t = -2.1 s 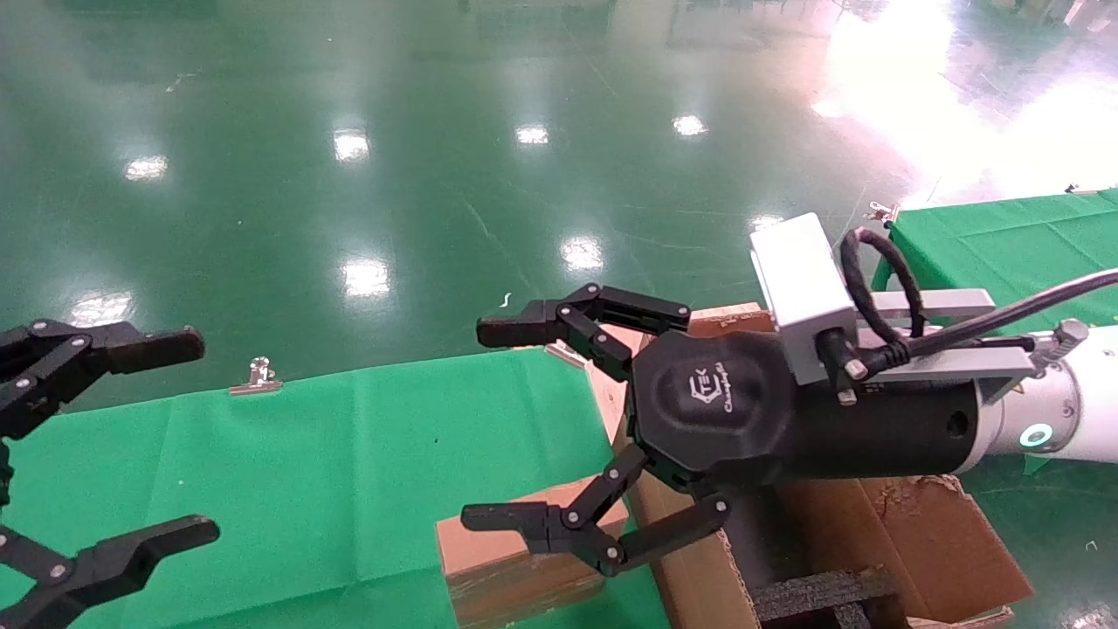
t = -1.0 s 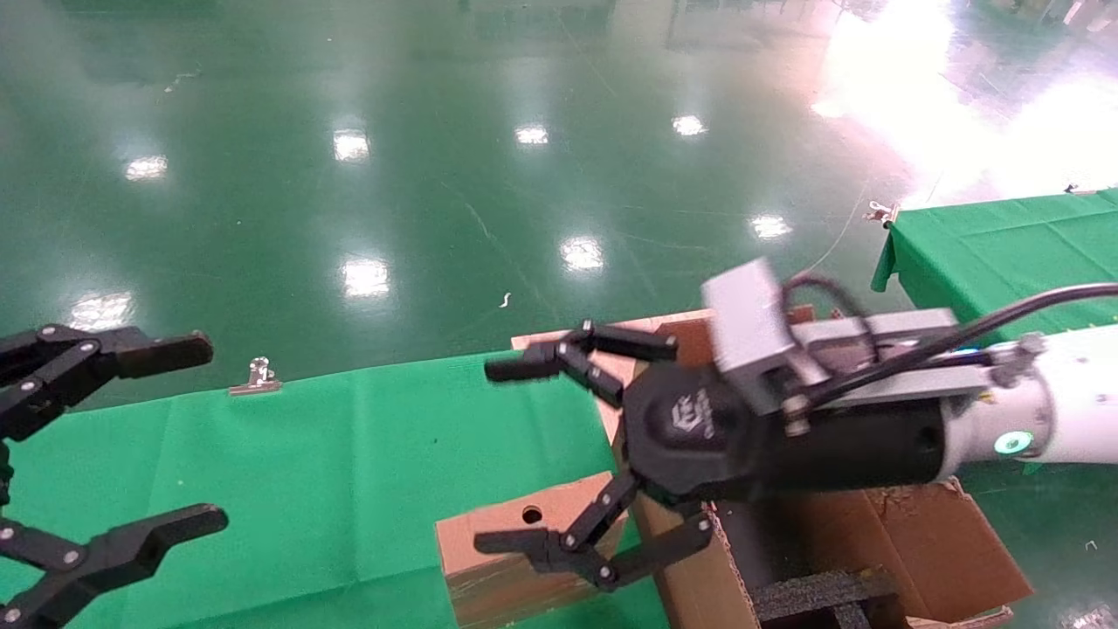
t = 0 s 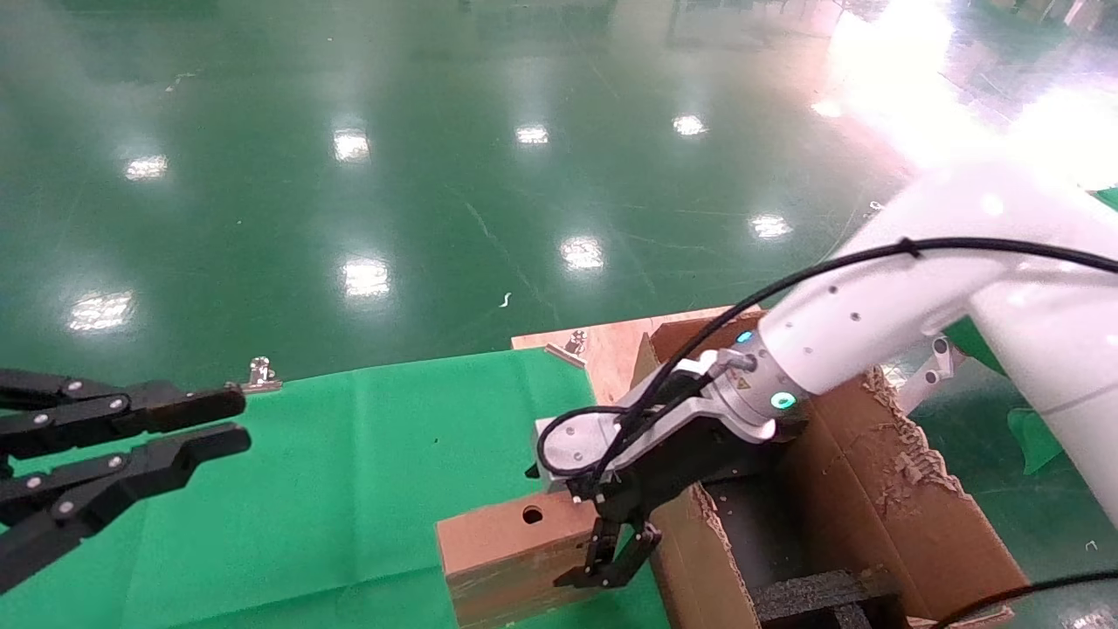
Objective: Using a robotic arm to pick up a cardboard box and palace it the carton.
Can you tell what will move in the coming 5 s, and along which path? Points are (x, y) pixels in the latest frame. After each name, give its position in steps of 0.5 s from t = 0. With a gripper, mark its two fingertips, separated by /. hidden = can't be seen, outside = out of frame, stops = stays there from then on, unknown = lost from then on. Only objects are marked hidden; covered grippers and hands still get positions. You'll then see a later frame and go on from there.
small cardboard box: (529, 554) (529, 554) (529, 554) (530, 561) (523, 528) (488, 360) (562, 291) (730, 265) (848, 348) (873, 381) (870, 410)
robot's left gripper: (105, 475)/(102, 435) (106, 461)/(105, 448) (104, 479)/(101, 432) (88, 522)/(81, 403) (63, 557)/(57, 385) (57, 565)/(51, 382) stops
robot's right gripper: (560, 573)/(536, 488) (571, 576)/(539, 495) (567, 574)/(538, 499) (558, 564)/(539, 514) (534, 497)/(527, 475) (502, 323)/(498, 305) (582, 244)/(580, 227) (777, 249)/(779, 234) (886, 337)/(888, 325) (894, 349)/(897, 338) (882, 387)/(887, 379)

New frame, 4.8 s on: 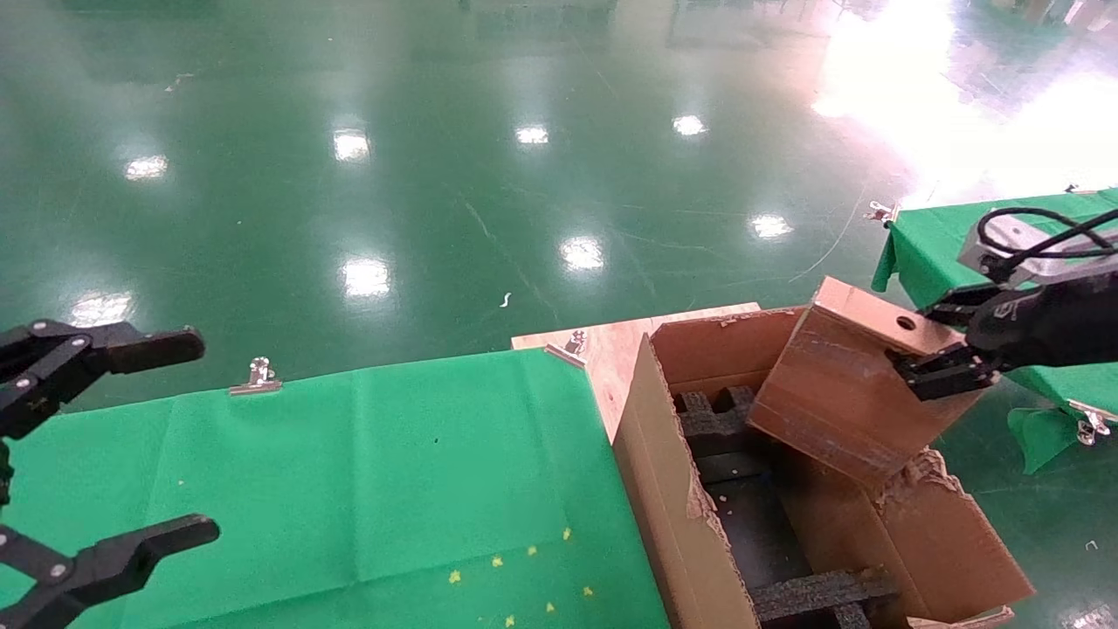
small cardboard box: (868, 384) (872, 447) (877, 447) (888, 436) (892, 440) (877, 457) (856, 478) (842, 497) (838, 503) (837, 503) (811, 514)
robot's right gripper: (883, 367)/(887, 357) (891, 406)/(899, 400) (893, 411)/(902, 407) (909, 405)/(918, 402) (917, 412)/(927, 410) (892, 431)/(902, 429) (857, 458)/(867, 455) (839, 490)/(848, 487) (835, 498)/(844, 495) (832, 489)/(851, 483) (794, 422)/(833, 410)

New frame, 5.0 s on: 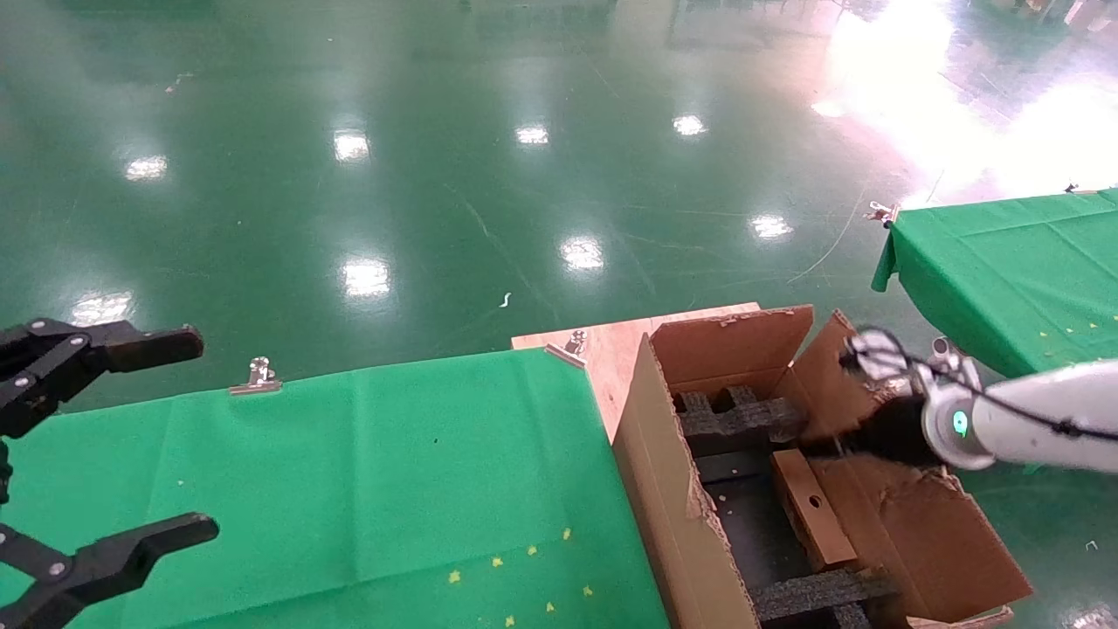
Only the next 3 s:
robot's right gripper: (794, 422)/(833, 410) (703, 324)/(754, 307) (680, 319)/(733, 301) (617, 355)/(663, 324) (545, 396)/(583, 344) (490, 439)/(517, 353) (478, 488)/(489, 348)

